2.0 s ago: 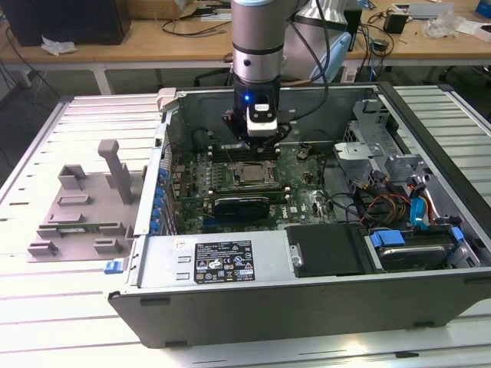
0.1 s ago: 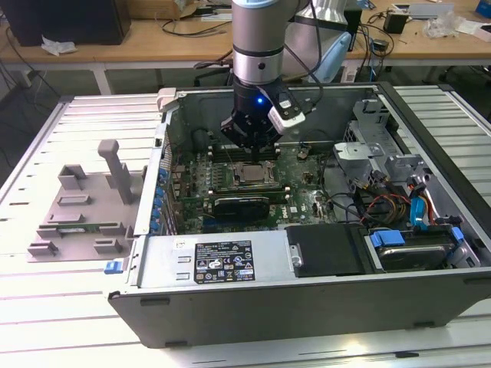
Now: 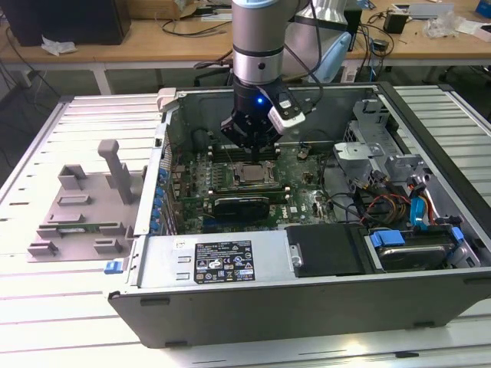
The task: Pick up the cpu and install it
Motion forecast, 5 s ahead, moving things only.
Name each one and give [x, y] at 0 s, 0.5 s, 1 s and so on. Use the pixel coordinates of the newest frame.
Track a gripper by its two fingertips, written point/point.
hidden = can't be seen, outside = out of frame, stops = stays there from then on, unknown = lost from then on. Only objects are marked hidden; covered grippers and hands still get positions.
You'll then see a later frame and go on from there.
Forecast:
gripper: [255, 161]/[254, 161] [255, 161]/[254, 161] [254, 165]/[254, 165] [251, 166]/[251, 166] [247, 168]/[246, 168] [244, 170]/[244, 170] [243, 172]/[242, 172] [241, 173]/[241, 173] stops

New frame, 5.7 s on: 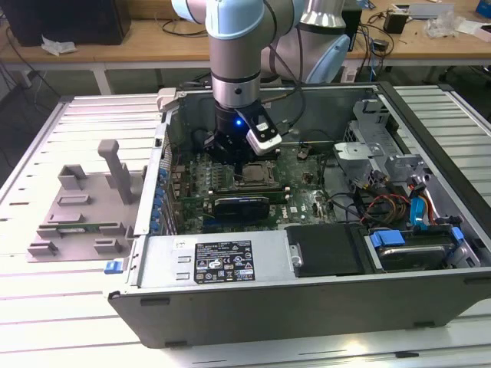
gripper: [238, 176]/[238, 176] [238, 175]/[238, 175] [238, 172]/[238, 172] [239, 168]/[238, 168] [239, 163]/[238, 163] [239, 159]/[238, 159] [239, 158]/[238, 158] [240, 158]/[240, 158] [242, 158]/[241, 158] [245, 159]/[244, 159] [252, 159]/[251, 159]

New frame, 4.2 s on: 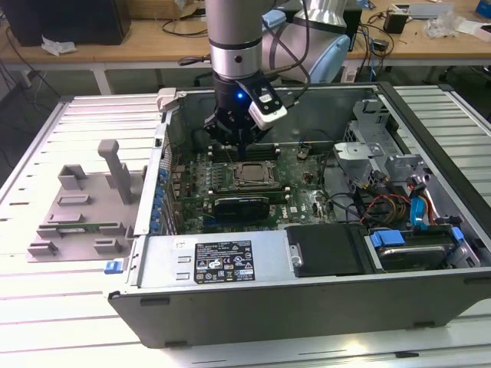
gripper: [242, 158]/[242, 158] [247, 159]/[246, 159] [256, 159]/[256, 159] [258, 159]/[258, 159] [258, 159]/[258, 159] [259, 159]/[259, 159] [260, 159]/[259, 159] [259, 159]/[259, 159] [254, 158]/[254, 158] [243, 157]/[243, 157] [227, 156]/[227, 156]

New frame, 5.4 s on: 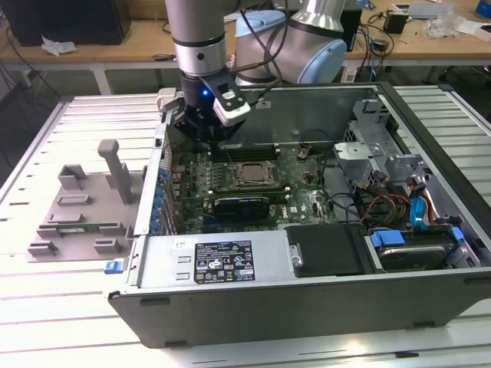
gripper: [217, 155]/[216, 155] [214, 155]/[214, 155] [214, 151]/[214, 151] [215, 146]/[214, 146] [215, 143]/[214, 143] [216, 143]/[216, 143] [222, 143]/[222, 143] [230, 144]/[230, 144] [239, 145]/[239, 145] stops

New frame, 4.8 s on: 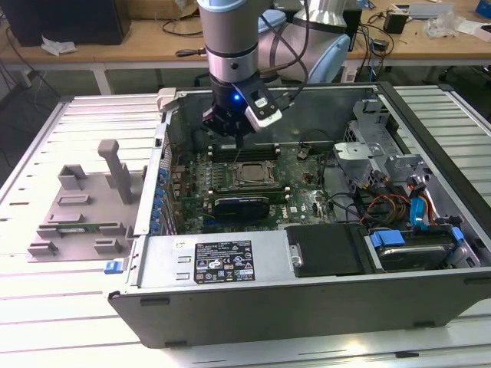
gripper: [240, 146]/[240, 146] [245, 148]/[245, 148] [250, 149]/[250, 149] [250, 150]/[250, 150] [250, 152]/[250, 152] [250, 152]/[250, 152] [250, 151]/[250, 151] [250, 149]/[250, 149] [251, 147]/[250, 147] [251, 149]/[250, 149] [253, 152]/[252, 152]

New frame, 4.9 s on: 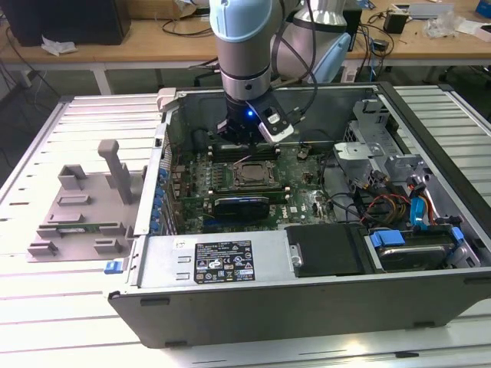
gripper: [252, 152]/[252, 152] [252, 153]/[252, 153] [253, 156]/[253, 156] [254, 157]/[254, 157] [255, 157]/[254, 157] [255, 157]/[255, 157] [255, 155]/[255, 155] [255, 155]/[254, 155] [256, 157]/[255, 157] stops

